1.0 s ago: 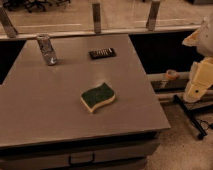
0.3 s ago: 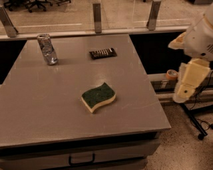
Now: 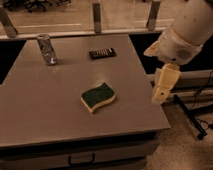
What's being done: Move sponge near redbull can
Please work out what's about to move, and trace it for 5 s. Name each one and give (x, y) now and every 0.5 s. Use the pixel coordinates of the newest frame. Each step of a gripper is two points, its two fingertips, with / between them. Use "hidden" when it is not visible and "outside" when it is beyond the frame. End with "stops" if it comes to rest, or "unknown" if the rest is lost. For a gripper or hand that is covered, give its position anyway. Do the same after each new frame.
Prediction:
green and yellow sponge: (99, 97) (99, 97) (99, 97) (99, 97) (99, 97) (98, 97) (96, 95) (98, 84) (100, 72) (95, 66) (88, 63)
robot gripper: (144, 54)/(157, 102) (119, 62)/(138, 105) (106, 67)/(130, 108) (100, 68)/(123, 108) (93, 69)/(116, 107) (86, 75)/(109, 107) (85, 86)/(98, 105) (89, 75)/(99, 92) (92, 64)/(100, 79) (89, 57)/(94, 71) (83, 55)/(86, 68)

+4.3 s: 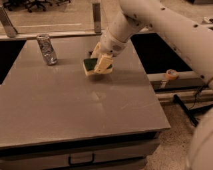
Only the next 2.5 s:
green and yellow sponge: (98, 66) (90, 64) (82, 61) (77, 60) (76, 60) (75, 61)
robot gripper: (92, 58)/(97, 72) (85, 56)/(89, 69) (78, 54)/(80, 66) (74, 52)/(75, 65) (76, 48)/(76, 68) (78, 45)/(76, 70)

